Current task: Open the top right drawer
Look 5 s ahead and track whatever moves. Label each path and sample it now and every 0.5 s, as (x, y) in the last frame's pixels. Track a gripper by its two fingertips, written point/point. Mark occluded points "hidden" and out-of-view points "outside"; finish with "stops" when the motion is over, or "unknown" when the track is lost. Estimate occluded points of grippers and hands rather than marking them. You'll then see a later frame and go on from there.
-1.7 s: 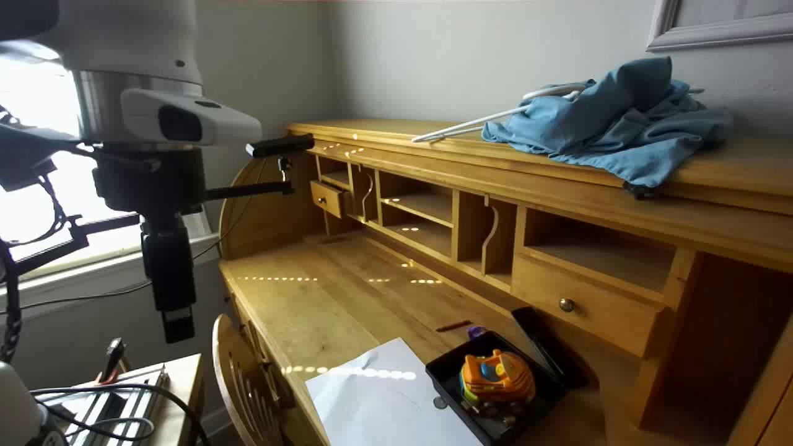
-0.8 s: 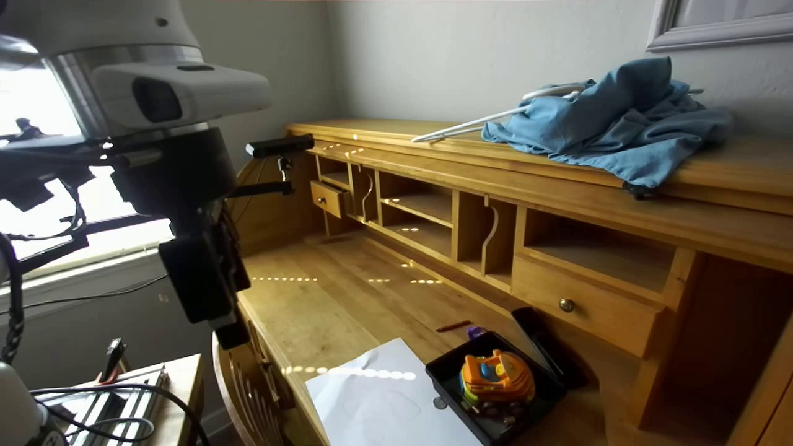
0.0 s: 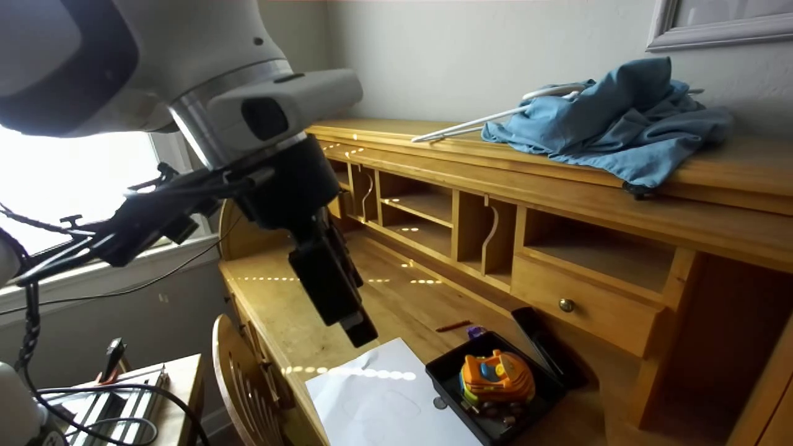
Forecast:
gripper: (367, 338)/(357, 289) (412, 316)/(392, 274) (503, 315)/(465, 276) (520, 331)/(479, 294) (573, 351)/(523, 299) (565, 330)/(521, 289) (552, 329)/(512, 295) (577, 333)/(531, 304) (579, 334)/(530, 307) (578, 322)/(526, 303) (602, 319)/(548, 301)

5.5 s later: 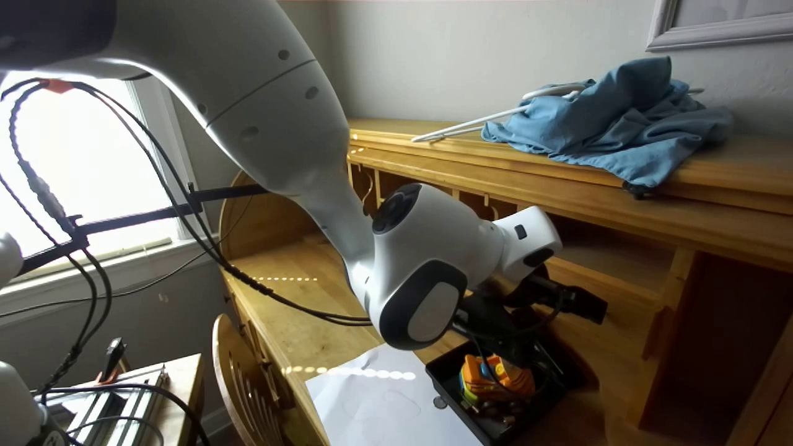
wooden drawer with metal knob: (586, 304) (586, 304) (586, 304) (582, 307) (576, 313) (570, 318) (566, 321) stops
gripper: (596, 316)/(544, 301) (591, 320)/(556, 309) (575, 314)/(562, 310) (566, 323)/(554, 319) (553, 333)/(541, 328) (544, 340)/(533, 334) (538, 346)/(527, 339) (541, 352)/(514, 336) (518, 374)/(477, 343) (425, 363)/(398, 331) (380, 343)/(370, 304)

